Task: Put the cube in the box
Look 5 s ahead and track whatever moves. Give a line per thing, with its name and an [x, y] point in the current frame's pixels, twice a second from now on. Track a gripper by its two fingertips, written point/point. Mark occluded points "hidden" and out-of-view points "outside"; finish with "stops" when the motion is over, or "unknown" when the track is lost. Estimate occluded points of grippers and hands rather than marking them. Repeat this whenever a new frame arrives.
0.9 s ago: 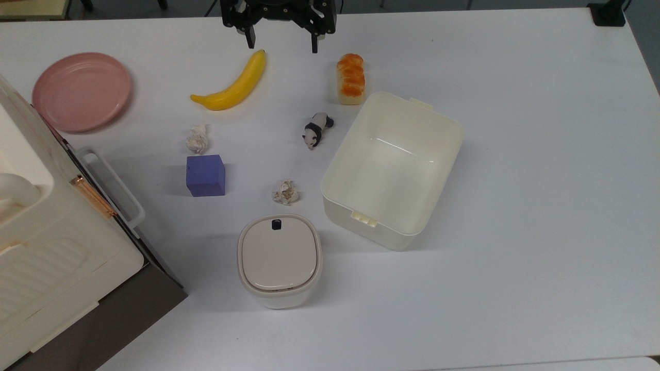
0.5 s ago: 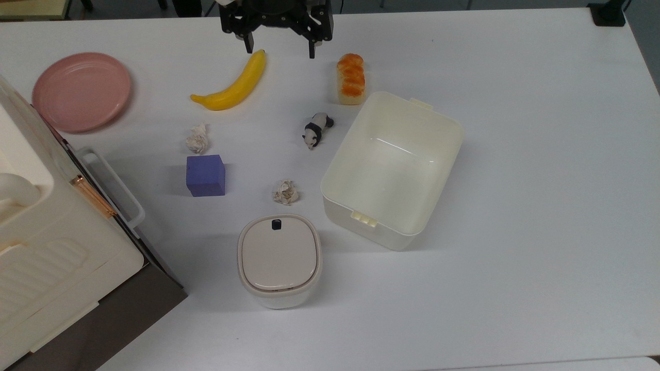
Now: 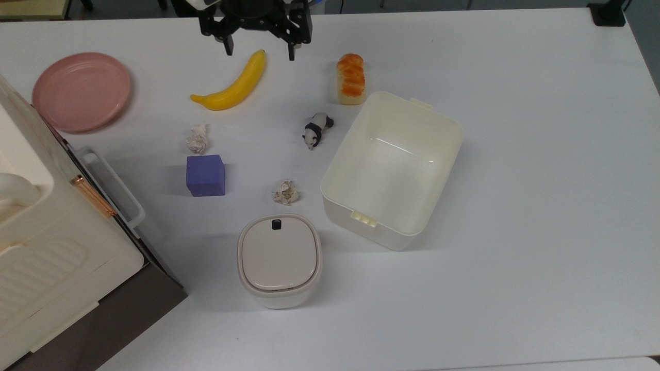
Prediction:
purple cube: [205, 175] [205, 175] [205, 175] [205, 175] [216, 175] [206, 161] [293, 155] [384, 141] [398, 196] [404, 199] [405, 199]
gripper: [234, 50]/[290, 55] [197, 89]/[251, 92] [173, 136]/[224, 136] [175, 164]/[221, 159] [199, 183]/[238, 177] [189, 170]/[219, 163] [273, 162]/[305, 156] [373, 145]/[407, 139] [378, 147]/[431, 140] [331, 98]/[388, 97] [243, 38]/[302, 47]

